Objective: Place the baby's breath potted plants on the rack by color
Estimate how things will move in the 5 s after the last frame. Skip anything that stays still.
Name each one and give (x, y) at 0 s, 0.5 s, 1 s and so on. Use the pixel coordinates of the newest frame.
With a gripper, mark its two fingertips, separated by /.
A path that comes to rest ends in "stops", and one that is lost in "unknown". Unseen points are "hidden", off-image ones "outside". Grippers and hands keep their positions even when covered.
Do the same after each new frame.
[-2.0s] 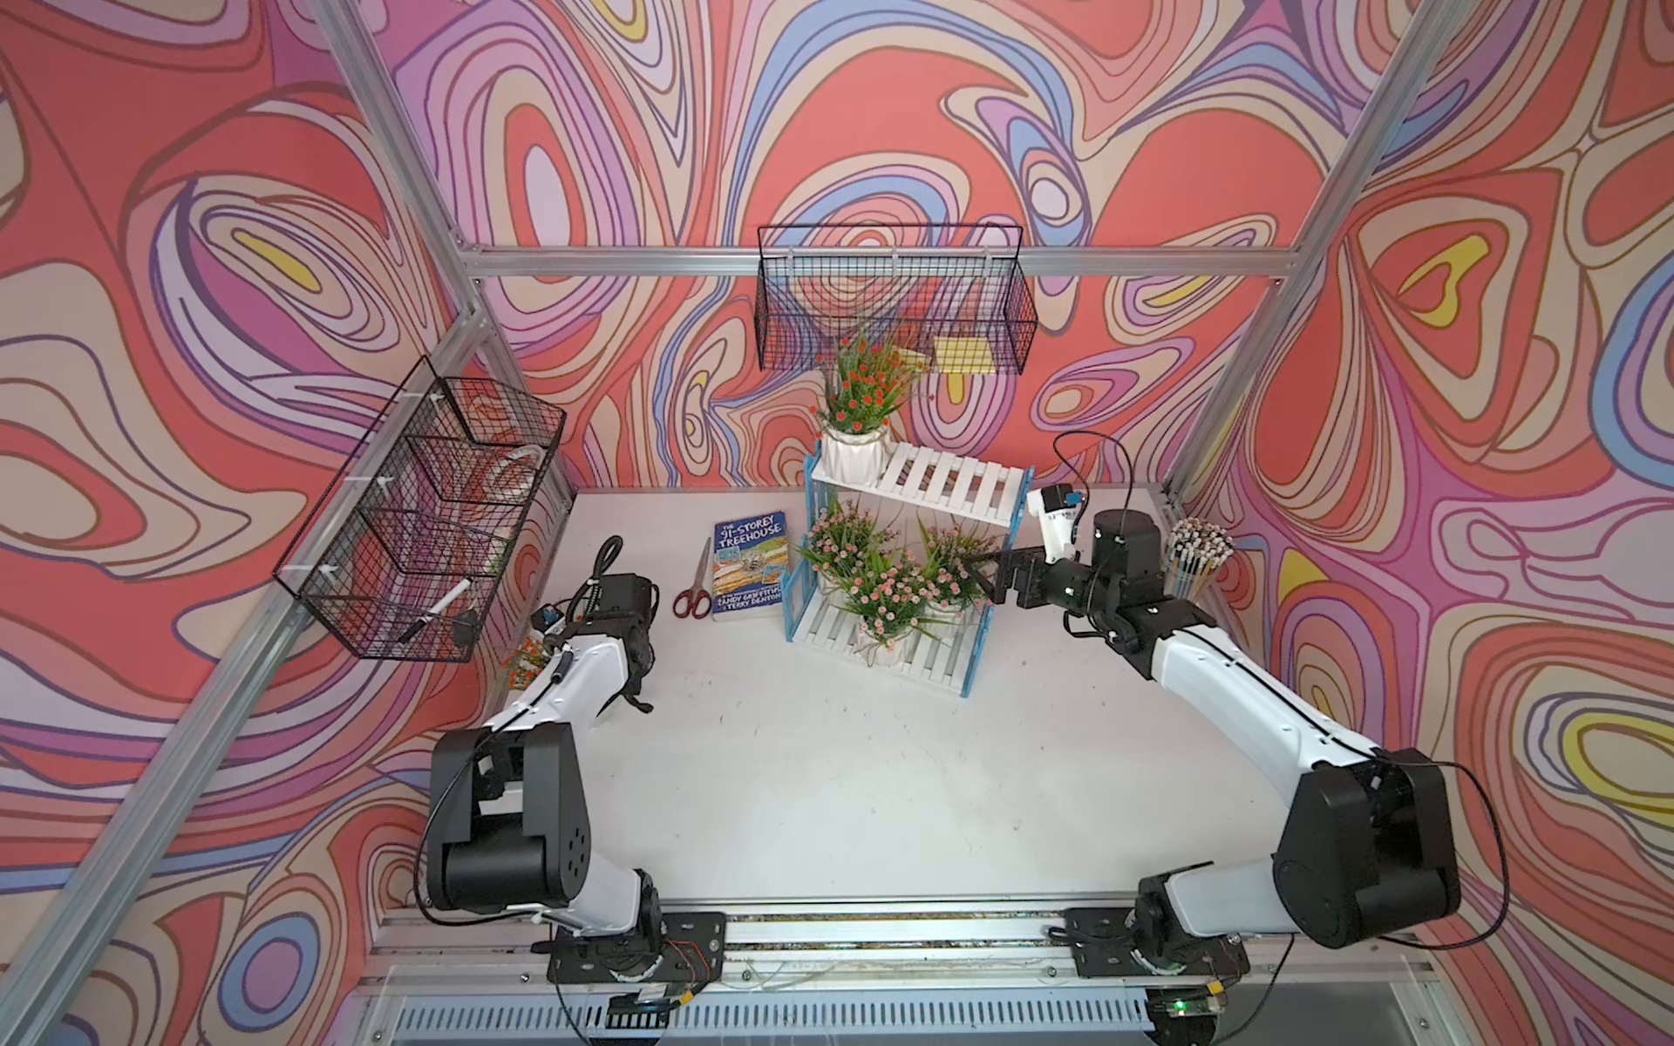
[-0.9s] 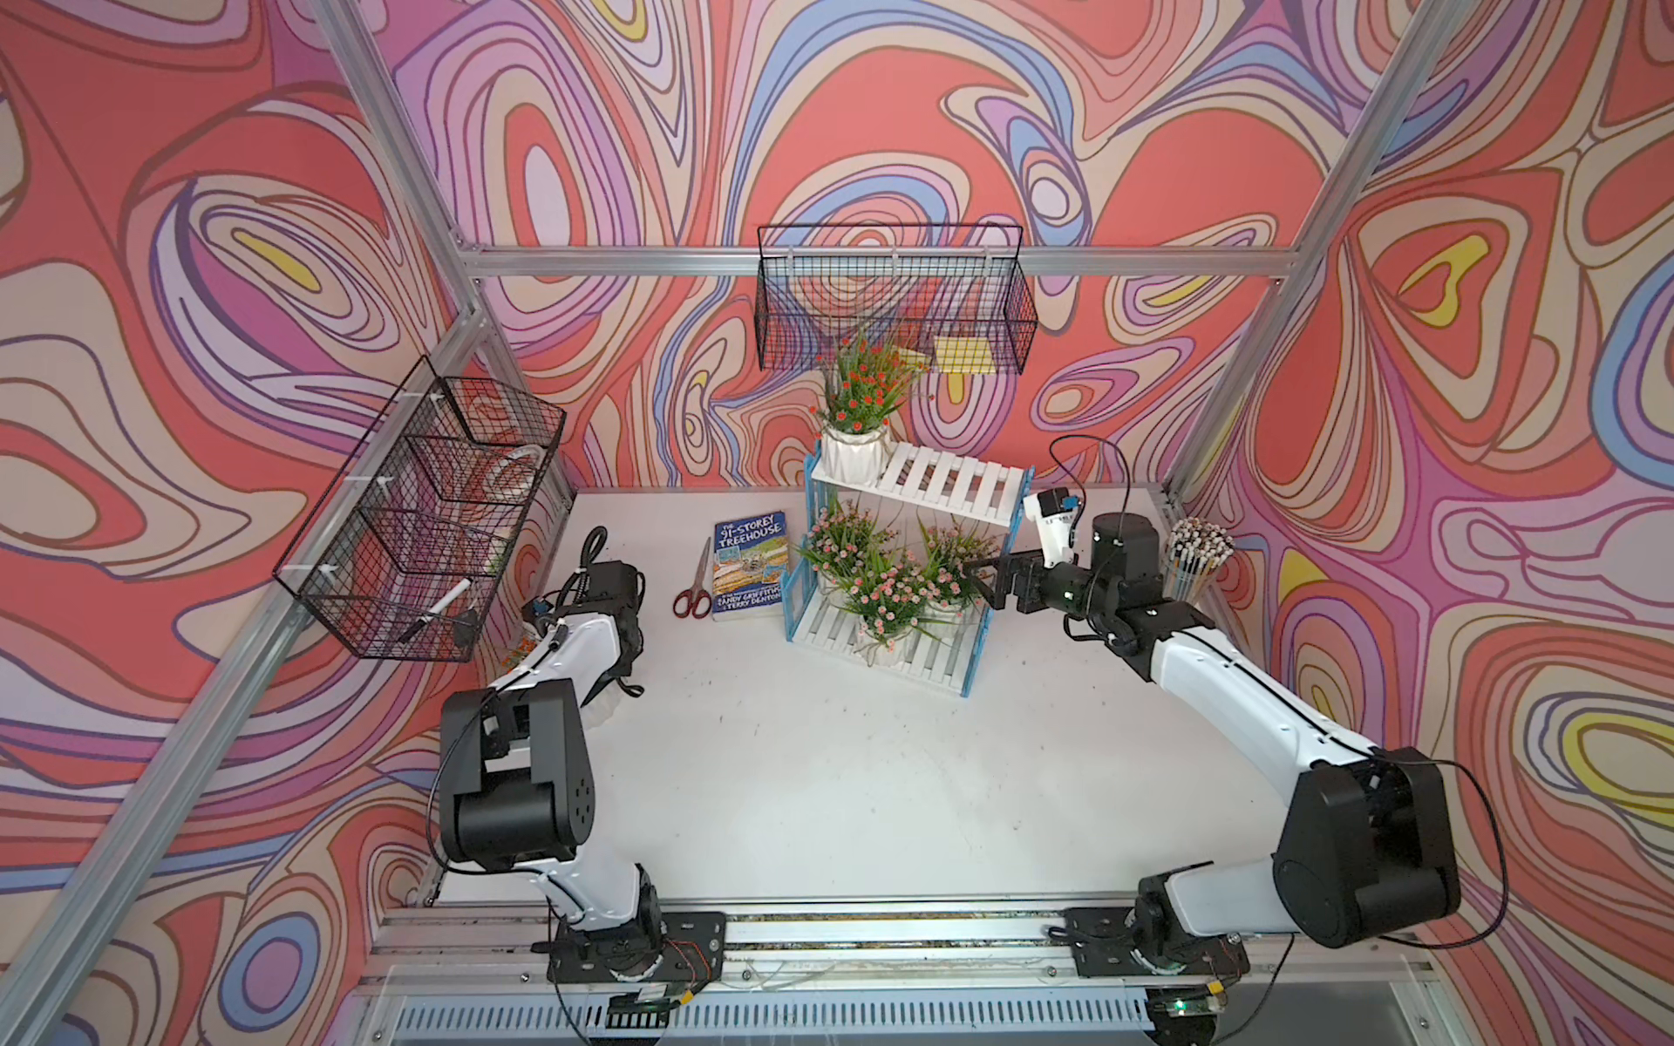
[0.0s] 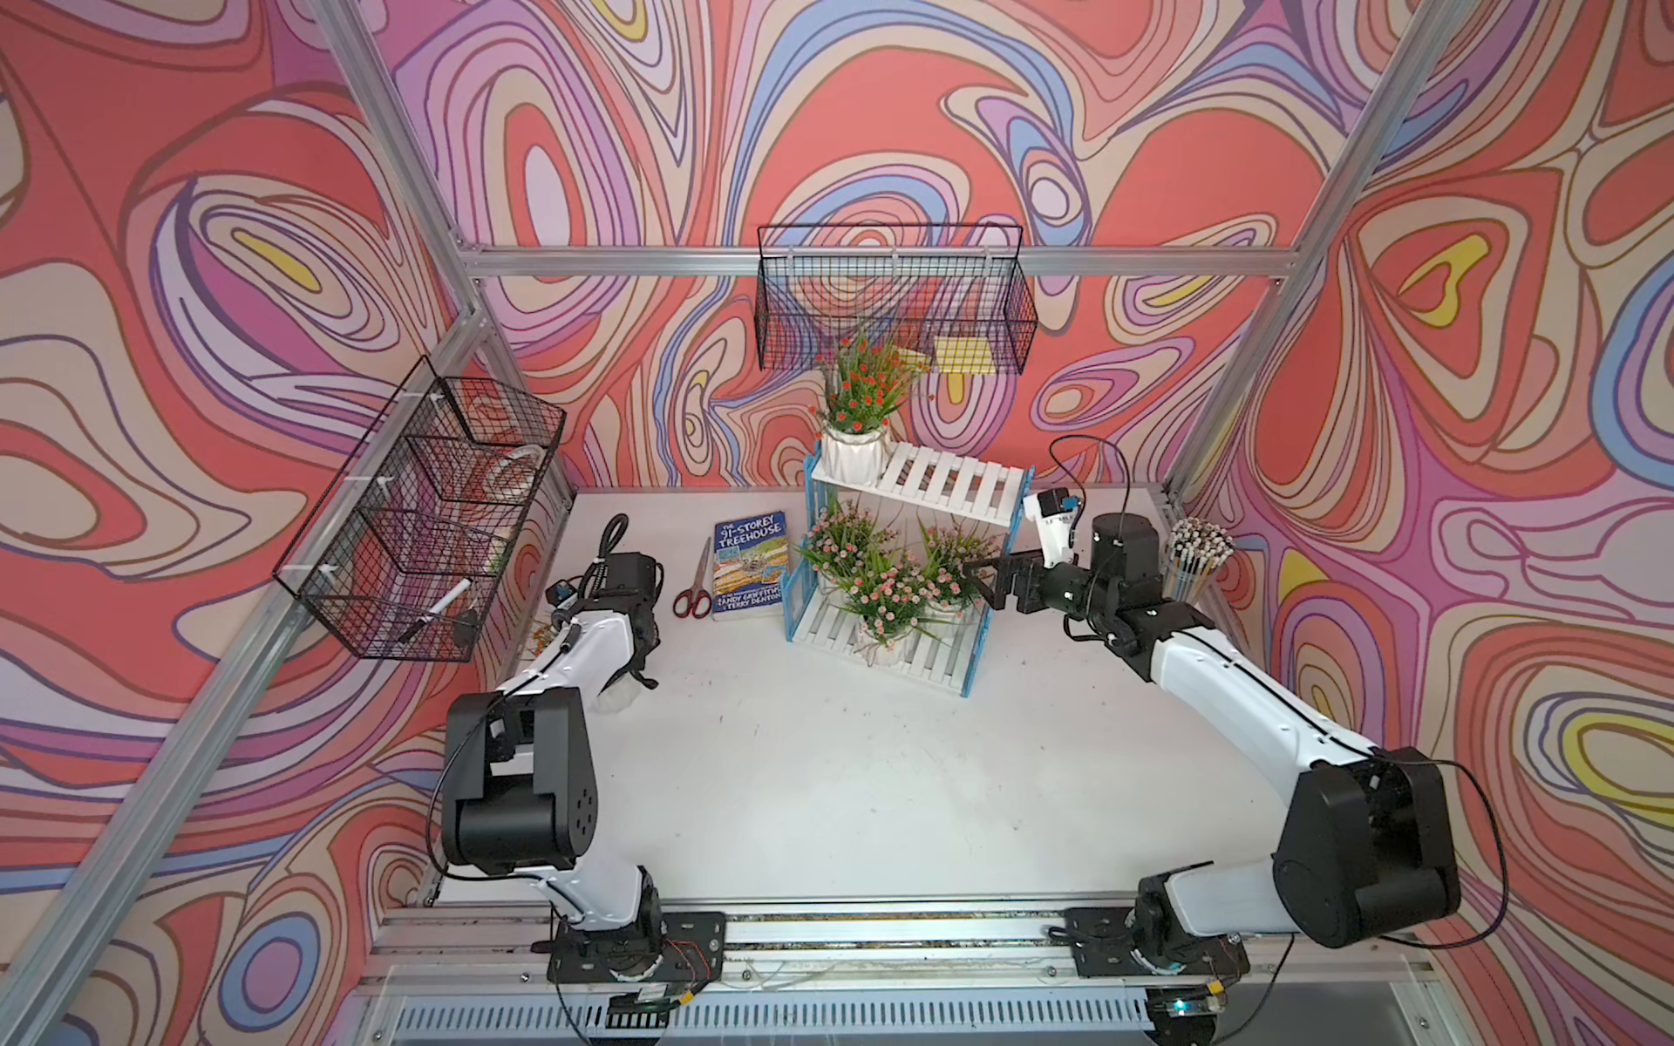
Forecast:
orange flower plant in white pot: (589, 659) (635, 629) (680, 573) (738, 525) (808, 485) (868, 448) (904, 429) (926, 425) (933, 426) stops
robot's left gripper: (576, 681)/(619, 646) (626, 653)/(676, 628) (661, 589)/(717, 571) (715, 528)/(776, 517) (789, 485)/(852, 484) (847, 465)/(910, 472) (891, 438)/(951, 448) (906, 431)/(965, 446) (909, 436)/(966, 453) (913, 433)/(970, 449) (920, 427)/(977, 442)
robot's right gripper: (964, 568)/(1007, 560) (975, 557)/(1023, 552) (989, 560)/(1042, 561) (1006, 554)/(1062, 559) (1043, 542)/(1101, 555) stops

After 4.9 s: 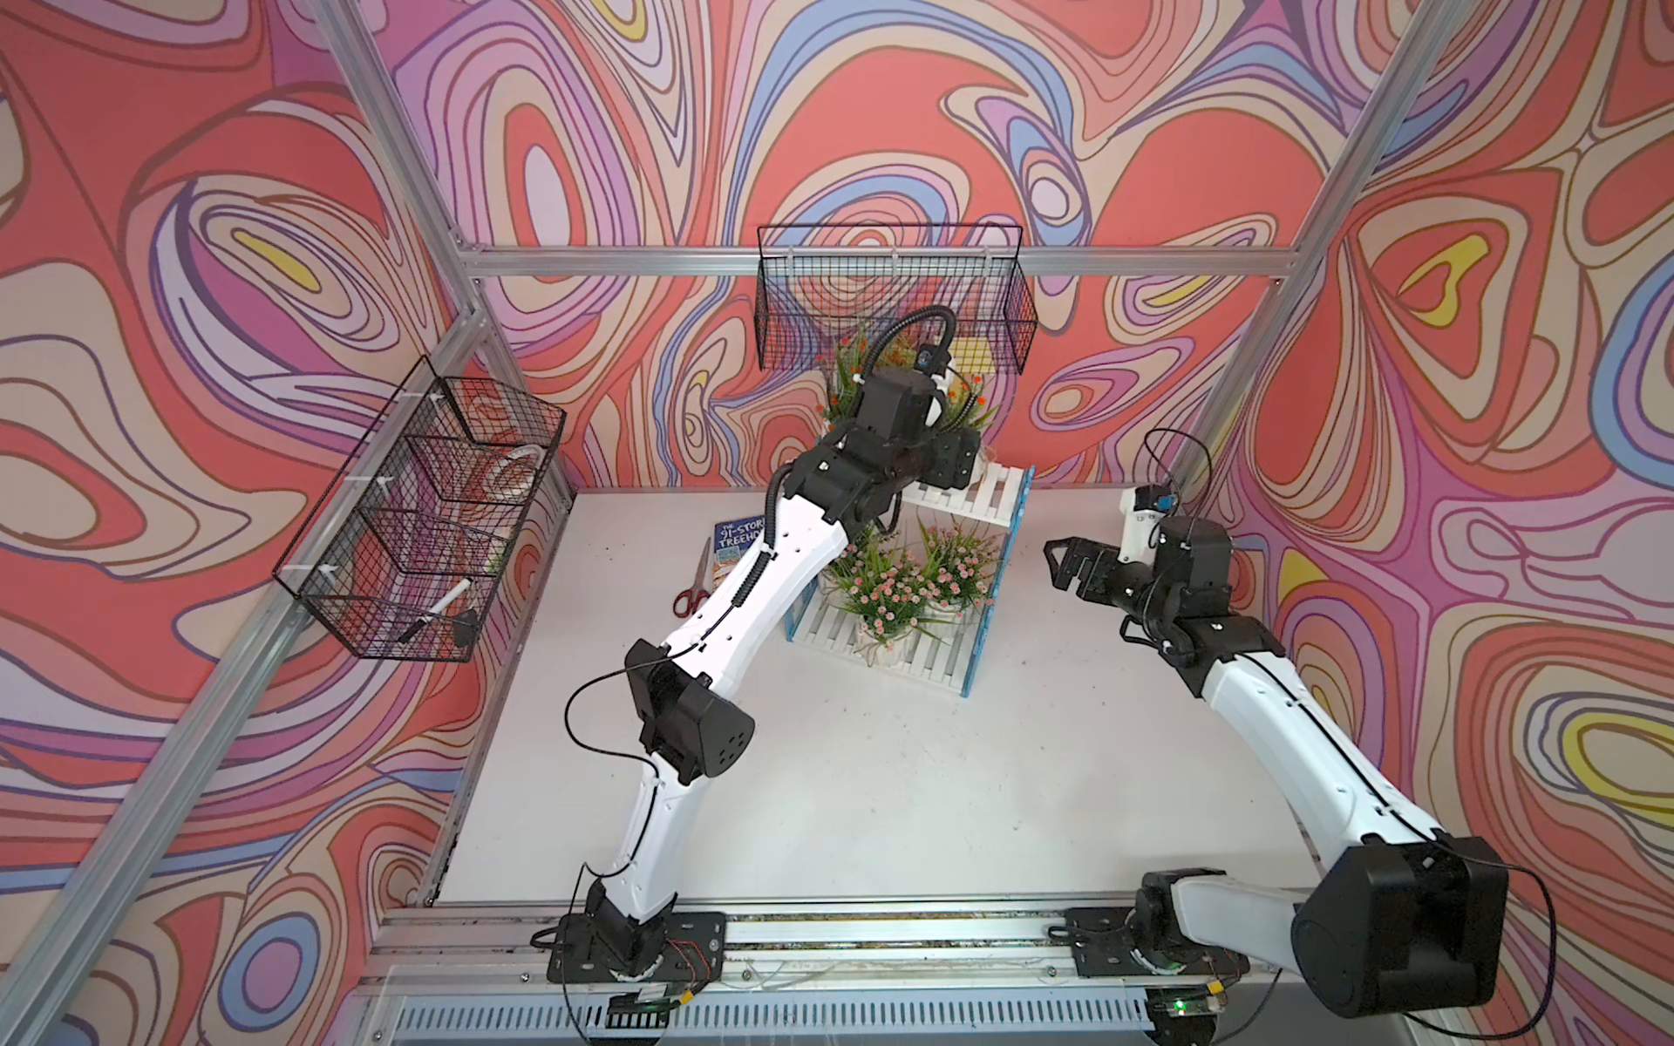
robot's left gripper: (920, 426)/(977, 442) (921, 427)/(978, 443) (921, 429)/(978, 447) (921, 429)/(980, 447) (926, 425)/(987, 444) (930, 424)/(992, 443) (906, 451)/(974, 475) (715, 570)/(787, 575) (647, 648)/(712, 645) stops
robot's right gripper: (1048, 546)/(1104, 559) (1047, 549)/(1104, 561) (1046, 549)/(1102, 562) (1045, 550)/(1101, 562) (1045, 550)/(1101, 562) (1045, 550)/(1101, 562) (1047, 548)/(1104, 559) (1051, 564)/(1109, 574) (1068, 600)/(1130, 610) (1058, 621)/(1118, 625) (1045, 610)/(1105, 610)

